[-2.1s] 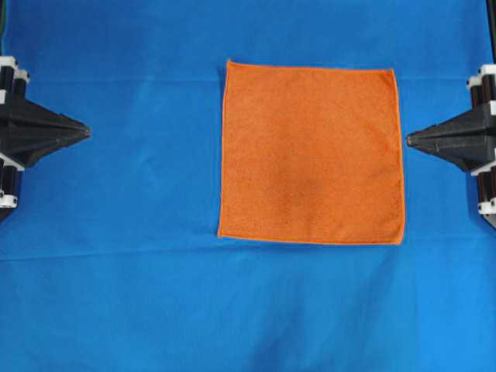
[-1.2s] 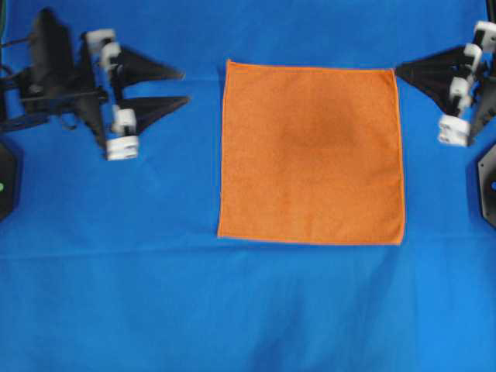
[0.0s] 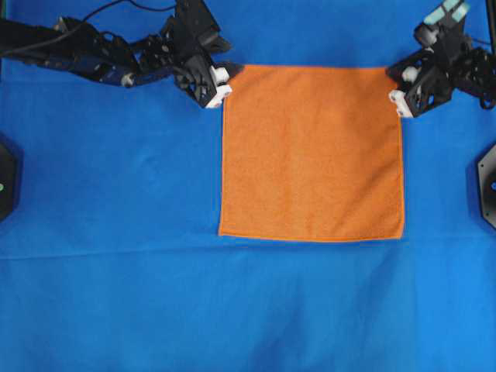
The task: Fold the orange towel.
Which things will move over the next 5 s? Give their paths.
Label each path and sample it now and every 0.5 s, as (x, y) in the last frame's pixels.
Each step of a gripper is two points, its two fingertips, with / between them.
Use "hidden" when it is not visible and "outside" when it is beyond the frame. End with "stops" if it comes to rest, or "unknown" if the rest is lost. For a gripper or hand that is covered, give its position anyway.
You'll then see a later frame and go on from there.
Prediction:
orange towel: (312, 153) (312, 153) (313, 145) (313, 159) (314, 173) (315, 188) (314, 191) stops
robot's left gripper: (235, 46)/(247, 67) (243, 69)/(245, 72) (240, 54)/(241, 56) (237, 72)/(238, 74) (237, 151)/(237, 154) (235, 207)/(235, 210) (233, 219)/(233, 222) (234, 216)/(234, 226) (235, 175)/(234, 218) (241, 128)/(246, 170) (236, 127)/(243, 164)
robot's right gripper: (384, 75)/(397, 62) (386, 72)/(395, 63) (389, 64)/(398, 54) (389, 82)/(397, 72) (397, 148)/(403, 137) (401, 206)/(405, 194) (393, 227)/(396, 214) (392, 246)/(400, 221) (388, 228)/(398, 188) (392, 166)/(411, 129) (383, 178)/(400, 142)

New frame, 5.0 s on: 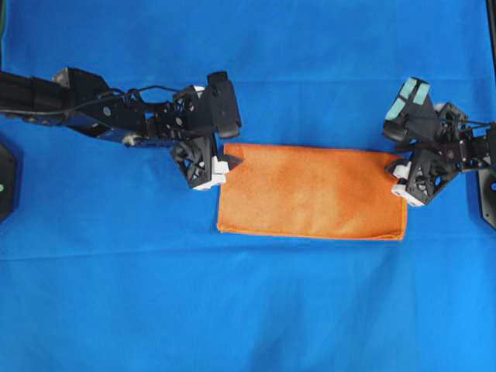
orange towel: (313, 191) (312, 190) (309, 188) (313, 166) (325, 149) (323, 141) (310, 128) (328, 127) (380, 128) (343, 142) (311, 147)
robot's left gripper: (236, 127)/(243, 164) (237, 133)/(243, 160) (239, 151)/(240, 155) (238, 135)/(238, 139) (249, 139)/(249, 144) (293, 185)/(293, 191) (323, 195)/(323, 200) (337, 197)/(336, 202) (401, 204)/(401, 209) (343, 215)/(343, 220) (283, 218)/(283, 222)
robot's right gripper: (383, 178)/(400, 142) (386, 172)/(397, 149) (387, 167)/(393, 155) (396, 142)/(403, 129) (400, 132)/(407, 119) (362, 71)/(371, 59) (307, 31)/(316, 19) (316, 31)/(325, 19) (374, 34)/(385, 21) (318, 57)/(326, 44) (274, 67)/(280, 54)

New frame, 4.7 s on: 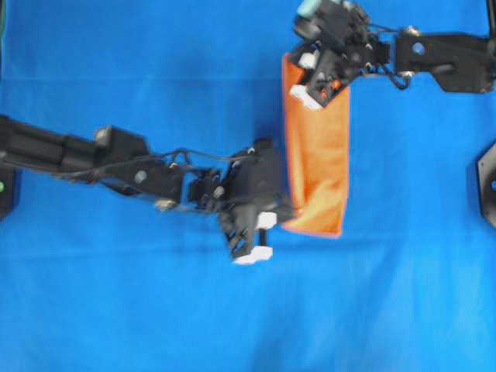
orange towel: (317, 145) (306, 149) (298, 150) (291, 151) (291, 151) (291, 151) (291, 151) (291, 151) (291, 150) (291, 146) (291, 137)
robot's left gripper: (300, 216)/(300, 220) (286, 216)/(287, 222) (281, 208)/(282, 230) (221, 196)/(221, 221) (197, 151)/(197, 177) (168, 143)/(168, 169) (195, 111)/(200, 150) (237, 47)/(256, 89) (250, 43)/(270, 78) (260, 58)/(262, 62) (261, 51)/(263, 55)
robot's right gripper: (283, 65)/(290, 52) (274, 67)/(280, 54) (269, 86)/(285, 50) (314, 103)/(329, 66) (358, 156)/(364, 114) (369, 167)/(373, 125) (361, 137)/(372, 91) (334, 88)/(355, 51) (321, 92)/(342, 60) (324, 83)/(331, 72) (322, 78)/(329, 67)

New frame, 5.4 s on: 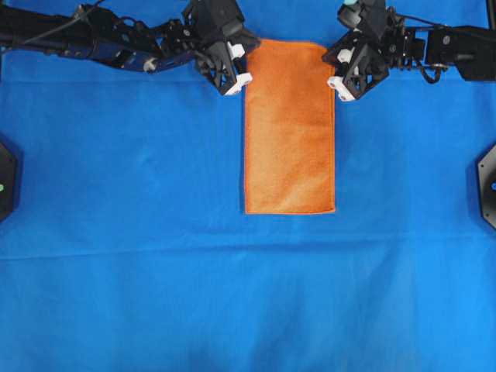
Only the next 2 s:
orange towel: (290, 127) (292, 133) (292, 154) (291, 165) (291, 167)
robot's left gripper: (262, 38)/(263, 42) (261, 47)/(263, 51) (257, 132)/(257, 137) (253, 175)/(253, 179) (254, 181)/(254, 186)
robot's right gripper: (321, 62)/(329, 51) (328, 69)/(336, 56) (332, 142)/(336, 127) (328, 184)/(332, 169) (323, 197)/(326, 182)

